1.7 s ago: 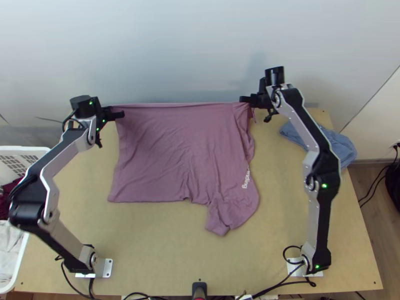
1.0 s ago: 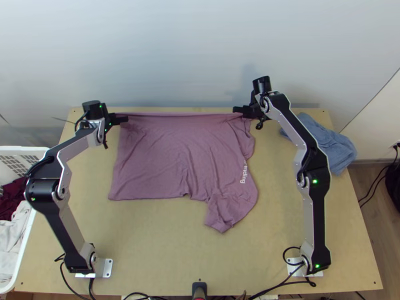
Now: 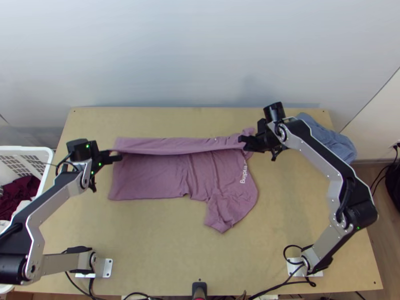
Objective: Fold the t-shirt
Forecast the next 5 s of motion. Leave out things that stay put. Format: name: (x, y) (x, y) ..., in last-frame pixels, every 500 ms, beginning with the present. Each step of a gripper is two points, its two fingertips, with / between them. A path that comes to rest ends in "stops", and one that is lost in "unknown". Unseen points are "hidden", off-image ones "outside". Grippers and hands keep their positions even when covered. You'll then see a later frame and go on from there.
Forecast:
mauve t-shirt: (189, 172) (190, 173) (190, 173) (190, 173) (190, 173) (190, 173) (190, 173) (190, 173) (190, 171) (189, 166) (189, 156)
robot's left gripper: (108, 151)/(108, 151) (108, 164)/(113, 163) (98, 175)/(115, 171) (98, 194)/(116, 191) (110, 195)/(118, 194) (114, 194)/(114, 194) (112, 189)/(112, 189) (110, 189)/(110, 189) (109, 186)/(109, 186) (107, 167)/(107, 167) (102, 144)/(102, 144)
robot's right gripper: (244, 148)/(244, 148) (240, 159)/(248, 161) (236, 155)/(255, 160) (241, 174)/(260, 178) (243, 190)/(263, 192) (241, 198)/(261, 200) (229, 221)/(248, 219) (222, 225)/(235, 223) (231, 202)/(232, 202) (240, 166)/(240, 166) (247, 137)/(247, 137)

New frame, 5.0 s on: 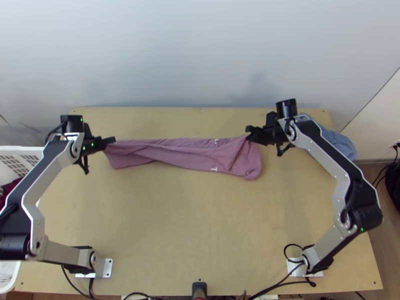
mauve t-shirt: (189, 156) (190, 153) (191, 151) (191, 151) (191, 151) (190, 151) (184, 150) (179, 150) (173, 146) (181, 145) (196, 146)
robot's left gripper: (102, 144)/(102, 144) (111, 134)/(111, 134) (107, 140)/(122, 135) (104, 149)/(123, 145) (108, 154)/(127, 150) (117, 158)/(132, 156) (123, 154)/(123, 153) (108, 142)/(109, 142) (105, 127)/(106, 127) (125, 116)/(126, 116) (159, 118)/(160, 118)
robot's right gripper: (247, 137)/(247, 137) (248, 129)/(248, 129) (242, 124)/(254, 130) (233, 119)/(250, 126) (223, 122)/(241, 128) (214, 124)/(232, 128) (202, 131)/(220, 134) (188, 139)/(206, 141) (176, 150)/(194, 152) (182, 153)/(199, 156) (211, 132)/(227, 139)

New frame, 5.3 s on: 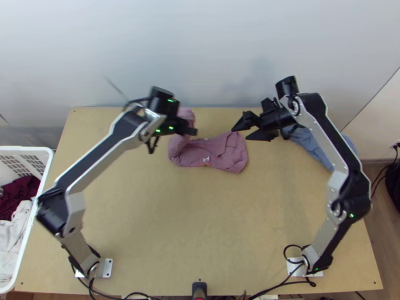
mauve t-shirt: (205, 148) (212, 150) (214, 151) (214, 152) (212, 152) (213, 152) (213, 152) (213, 151) (213, 149) (219, 139) (247, 119)
robot's left gripper: (186, 124)/(186, 124) (217, 138)/(218, 138) (227, 145)/(235, 149) (216, 132)/(237, 140) (169, 126)/(192, 130) (139, 134)/(162, 135) (132, 140)/(154, 140) (126, 142)/(149, 142) (124, 142)/(147, 142) (124, 138)/(147, 138) (120, 139)/(143, 137)
robot's right gripper: (229, 130)/(244, 139) (245, 130)/(262, 138) (252, 133)/(270, 141) (247, 125)/(265, 133) (220, 147)/(240, 138) (211, 167)/(223, 148) (205, 177)/(212, 156) (204, 165)/(212, 145) (208, 151)/(209, 149) (215, 130)/(216, 129) (257, 99)/(259, 98)

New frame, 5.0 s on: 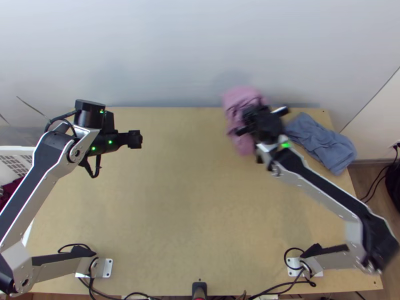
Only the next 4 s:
mauve t-shirt: (247, 119) (334, 117) (376, 141) (332, 132) (325, 138) stops
robot's left gripper: (120, 139)/(143, 137) (119, 146)/(141, 144) (116, 152)/(138, 150) (97, 152)/(120, 149) (95, 156)/(118, 152) (95, 154)/(117, 150) (81, 157)/(105, 152) (69, 172)/(94, 167) (78, 182)/(102, 179)
robot's right gripper: (257, 99)/(259, 98) (357, 97)/(360, 97) (395, 124)/(398, 125) (335, 111)/(337, 111) (311, 125)/(315, 125) (301, 115)/(328, 115) (297, 132)/(327, 131) (292, 172)/(320, 171) (296, 181)/(323, 182)

